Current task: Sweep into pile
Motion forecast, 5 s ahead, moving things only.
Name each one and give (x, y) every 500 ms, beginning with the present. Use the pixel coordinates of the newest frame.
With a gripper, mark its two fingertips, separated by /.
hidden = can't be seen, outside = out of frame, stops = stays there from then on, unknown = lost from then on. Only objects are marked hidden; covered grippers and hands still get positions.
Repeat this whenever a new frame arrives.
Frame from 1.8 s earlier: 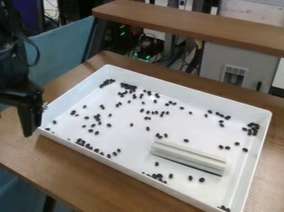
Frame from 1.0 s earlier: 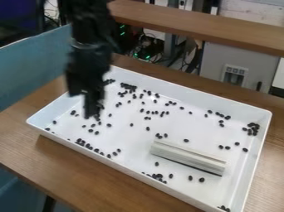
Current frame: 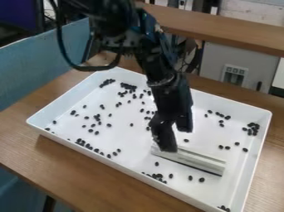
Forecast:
silver aluminum bar: (188, 158) (188, 158) (188, 161) (184, 154) (196, 147) (203, 153) (212, 166) (220, 174) (210, 173) (174, 157) (129, 138)
black beans: (145, 125) (145, 125) (145, 125) (145, 125) (145, 125) (145, 125) (145, 125) (145, 125) (144, 125) (141, 123) (136, 120)
black robot gripper: (169, 151)/(185, 131) (170, 162)/(190, 144) (176, 165)/(186, 153) (176, 159)/(180, 150) (198, 155)/(191, 146) (212, 162)/(196, 154) (222, 175)/(203, 168) (228, 185)/(210, 177) (214, 185)/(199, 176) (175, 168)/(164, 159) (128, 147)/(121, 138)

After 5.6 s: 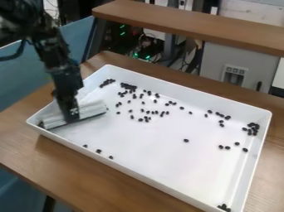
silver aluminum bar: (75, 115) (122, 104) (176, 132) (219, 154) (221, 152) (229, 138) (223, 134) (198, 123) (161, 114) (119, 105) (103, 100)
black beans: (129, 116) (128, 116) (128, 116) (128, 116) (128, 116) (128, 116) (128, 116) (126, 115) (121, 114) (114, 112) (110, 112)
black robot gripper: (73, 122)/(69, 113) (119, 111)/(115, 102) (170, 139)/(167, 130) (211, 162)/(210, 152) (213, 162)/(211, 152) (224, 148)/(219, 139) (225, 141)/(212, 133) (201, 129)/(188, 121) (163, 120)/(151, 112) (121, 110)/(109, 104) (106, 106)/(94, 98)

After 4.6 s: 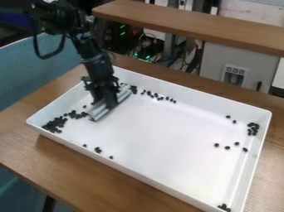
silver aluminum bar: (110, 103) (101, 99) (126, 75) (158, 103) (204, 143) (210, 149) (212, 138) (212, 136) (185, 127) (134, 105) (117, 94)
black robot gripper: (112, 108)/(100, 101) (104, 105)/(92, 98) (126, 81)/(115, 74) (154, 109)/(151, 101) (194, 149)/(197, 140) (202, 157)/(204, 147) (207, 145)/(205, 135) (209, 144)/(204, 134) (184, 134)/(177, 125) (133, 110)/(125, 102) (118, 100)/(108, 92)

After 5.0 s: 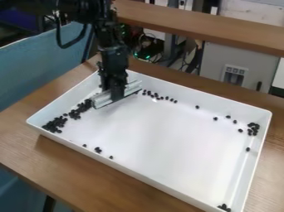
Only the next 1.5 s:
silver aluminum bar: (117, 94) (134, 108) (152, 122) (159, 132)
black robot gripper: (118, 100)/(108, 92) (134, 114)/(126, 106) (151, 128)/(144, 119) (163, 123)/(152, 110)

